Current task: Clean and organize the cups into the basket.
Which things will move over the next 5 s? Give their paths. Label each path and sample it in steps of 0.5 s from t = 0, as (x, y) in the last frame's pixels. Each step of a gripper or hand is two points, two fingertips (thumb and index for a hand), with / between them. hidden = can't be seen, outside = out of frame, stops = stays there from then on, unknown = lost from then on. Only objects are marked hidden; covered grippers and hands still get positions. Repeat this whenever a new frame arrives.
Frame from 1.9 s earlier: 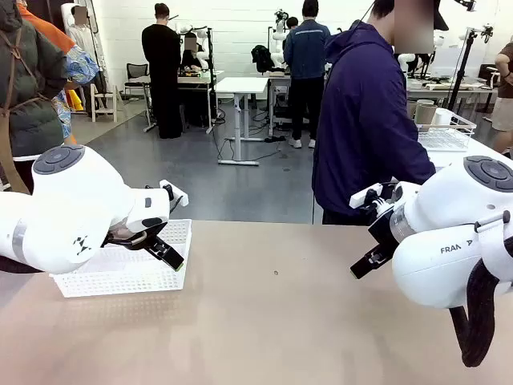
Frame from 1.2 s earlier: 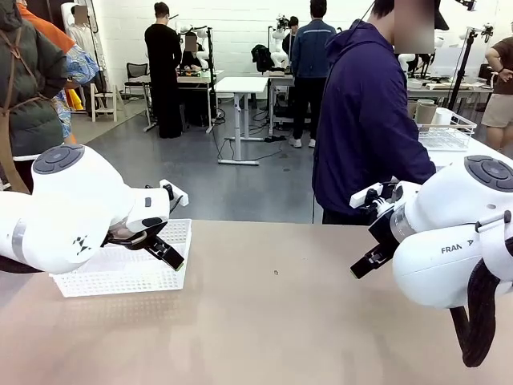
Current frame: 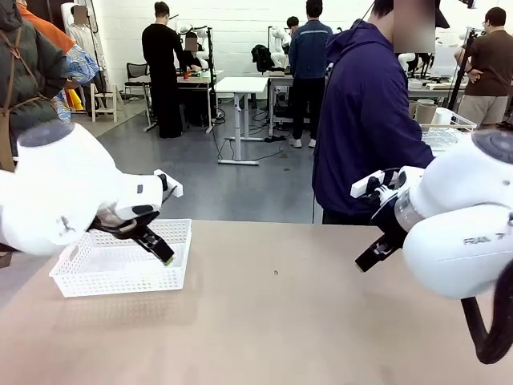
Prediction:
light blue cloth: hidden hidden (449, 114) (443, 110) (444, 109) (450, 111) (451, 113) (445, 131) (440, 128) (439, 124) (445, 118)
hand on the right: outside outside (463, 105)/(471, 104) (451, 98)/(460, 95) outside outside outside (446, 107)/(455, 107) (440, 107)/(449, 110) stops
robot's left gripper: (167, 261)/(143, 242) (122, 244)/(100, 215) (139, 246)/(119, 224) (102, 189)/(111, 200) (23, 181)/(39, 219) outside outside stops
robot's right gripper: (389, 247)/(361, 267) (436, 229)/(402, 252) (426, 235)/(395, 254) (460, 221)/(461, 210) outside outside outside outside stops

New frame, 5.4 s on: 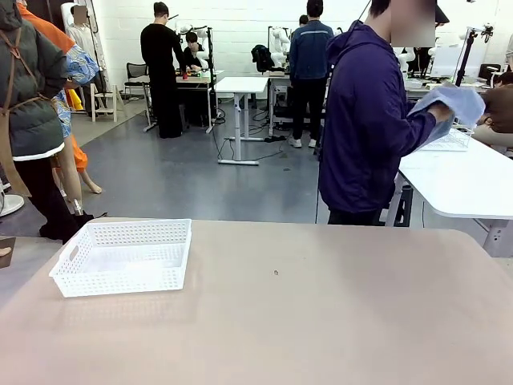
brown cup: hidden hidden (447, 119) (447, 120) (446, 121) (444, 122) (442, 122) (439, 122) (437, 128) (430, 165) (414, 241)
light blue cloth: (449, 113) (446, 129) (443, 141) (442, 137) (441, 134) (445, 141) (454, 155) (462, 169) (459, 175) (453, 176) (453, 176)
hand on the left: outside outside (445, 104)/(459, 108) outside outside outside outside (431, 120)/(446, 131) (428, 126)/(448, 136) (427, 137)/(448, 144) (431, 151)/(445, 153)
hand on the right: (442, 105)/(451, 110) (440, 116)/(449, 123) (440, 125)/(448, 134) (443, 126)/(451, 134) (446, 127)/(453, 134) (450, 137)/(457, 144) (455, 154)/(463, 160) (460, 170)/(468, 177) (451, 161)/(457, 167) (429, 171)/(431, 182) (401, 236)/(402, 260)

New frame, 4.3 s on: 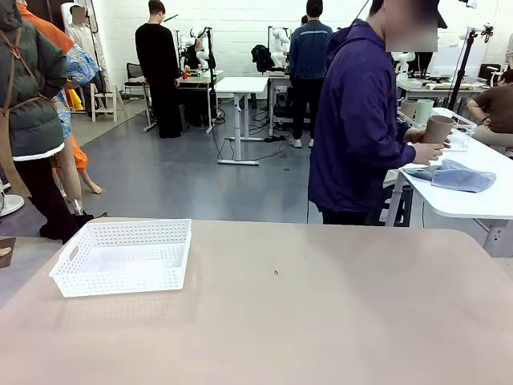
brown cup: (436, 134) (420, 211) (407, 272) stops
light blue cloth: (453, 176) (453, 176) (453, 176) (456, 176) (451, 163) (436, 129) (438, 103) (441, 101) (443, 106) (445, 110) (438, 122)
hand on the left: (426, 132)/(449, 140) (429, 146)/(446, 149) (431, 157)/(443, 156) (427, 156)/(437, 155) (424, 156)/(433, 154) outside outside outside outside outside outside
hand on the right: (440, 145)/(443, 150) (412, 210)/(413, 229) (396, 251)/(397, 279) (429, 198)/(433, 212) (451, 151)/(457, 154) (456, 114)/(463, 111) outside outside outside (453, 100)/(461, 103) outside
robot's left gripper: outside outside outside outside outside outside (28, 238)/outside (68, 231)/(29, 228) (72, 229)/(34, 226) (74, 237)/(37, 234) (85, 245)/(49, 241)
robot's right gripper: outside outside outside outside outside outside outside outside outside outside (483, 251)/(508, 274)

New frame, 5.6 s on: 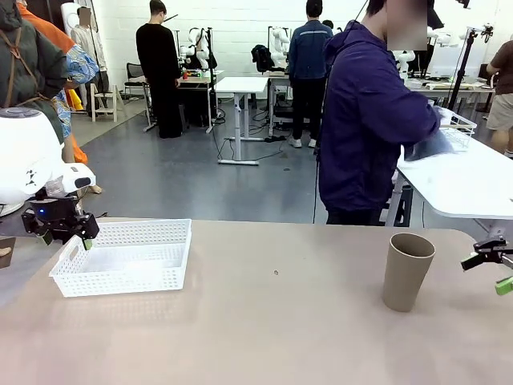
brown cup: (406, 272) (406, 272) (406, 272) (404, 272) (402, 271) (397, 271) (395, 271) (394, 269) (391, 267) (383, 263) (380, 263)
light blue cloth: (430, 136) (432, 129) (437, 132) (443, 122) (449, 112) (451, 120) (451, 135) (445, 130) (444, 132) (449, 133) (459, 134)
hand on the left: outside outside outside outside outside (441, 100)/(450, 95) (450, 103)/(458, 109) (447, 98)/(462, 104) (448, 103)/(463, 108) (448, 107)/(464, 108) (453, 108)/(466, 107)
hand on the right: outside (438, 114)/(446, 119) outside outside (437, 116)/(447, 117) (445, 112)/(457, 113) (449, 120)/(461, 124) (445, 123)/(456, 126) stops
robot's left gripper: (86, 247)/(49, 243) (84, 248)/(48, 244) (84, 248)/(48, 244) (83, 252)/(46, 248) (73, 258)/(35, 253) (72, 258)/(34, 253) (72, 258)/(34, 253) (72, 258)/(34, 253) (70, 263)/(31, 258) (69, 270)/(30, 267) (75, 277)/(36, 275)
robot's right gripper: (464, 268)/(497, 290) (464, 276)/(497, 298) (463, 275)/(496, 296) (435, 269)/(459, 293) (419, 280)/(442, 305) (399, 282)/(418, 304) (385, 274)/(401, 296) (383, 273)/(399, 294) (382, 270)/(397, 291) (371, 265)/(383, 286) (364, 269)/(376, 290)

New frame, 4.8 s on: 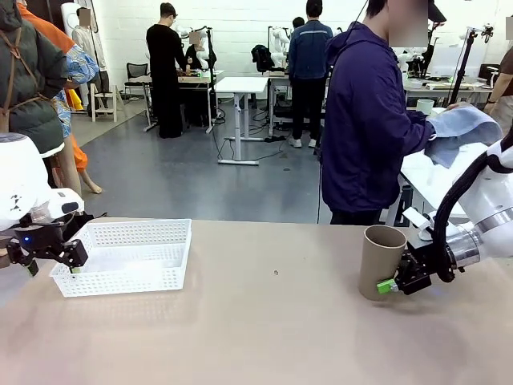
white plastic basket: (123, 257) (123, 257) (123, 257) (119, 257) (125, 256) (157, 256) (200, 257) (237, 265) (256, 270) stops
brown cup: (381, 263) (380, 263) (380, 263) (380, 263) (386, 254) (414, 207) (444, 167) (439, 176) (439, 176) (398, 186) (356, 196)
brown cup: (457, 117) (456, 120) (461, 107) (457, 111) (450, 111) hidden hidden hidden hidden hidden hidden
light blue cloth: (460, 133) (457, 136) (450, 122) (449, 125) (445, 129) (440, 129) (433, 128) (430, 127) (430, 125) (434, 122) (437, 119)
hand on the left: (454, 106)/(467, 105) (451, 111)/(465, 110) (447, 97)/(459, 94) (447, 99)/(460, 98) (444, 101)/(458, 105) (437, 107)/(445, 111) (436, 109)/(442, 113) outside outside outside outside
robot's left gripper: (73, 276)/(34, 274) (69, 277)/(45, 276) (68, 278)/(47, 277) (60, 278)/(56, 278) (60, 276)/(57, 276) (91, 272)/(88, 272) (138, 269)/(136, 268) (174, 280)/(172, 279) (195, 282)/(193, 282) stops
robot's right gripper: (365, 267)/(378, 289) (363, 274)/(371, 287) (362, 274)/(370, 287) (363, 277)/(367, 284) (363, 270)/(374, 289) (382, 226)/(395, 246) (415, 184)/(430, 204) (411, 191)/(427, 211) (411, 191)/(427, 211) (409, 193)/(424, 213) (348, 181)/(354, 192)

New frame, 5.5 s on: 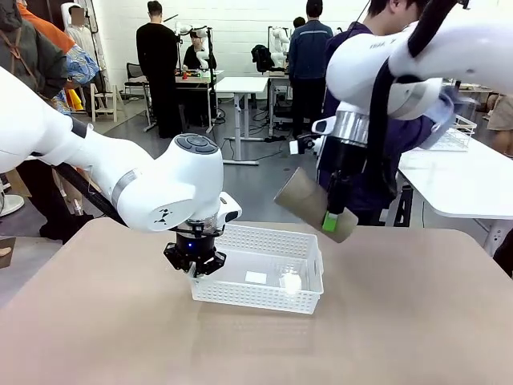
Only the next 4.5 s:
brown cup: (315, 206) (311, 210) (303, 216) (289, 229) (281, 242) (277, 256) (272, 269) (269, 275) stops
light blue cloth: (441, 116) (441, 138) (435, 151) (437, 149) hidden hidden hidden (445, 163) (460, 169) (453, 172)
hand on the left: outside (432, 121)/(438, 126) (434, 126)/(441, 130) outside outside outside outside outside outside (425, 129)/(441, 136)
hand on the right: outside (445, 132)/(453, 139) (442, 139)/(449, 145) outside outside outside outside outside (448, 159)/(455, 164) (435, 148)/(442, 152)
robot's right gripper: (327, 222)/(327, 230) (321, 226)/(323, 235) (309, 228)/(310, 239) (292, 241)/(294, 255) (290, 256)/(293, 270) (285, 274)/(288, 288) (282, 275)/(286, 290) (283, 270)/(287, 285) (335, 247)/(343, 268) (430, 232)/(454, 264)

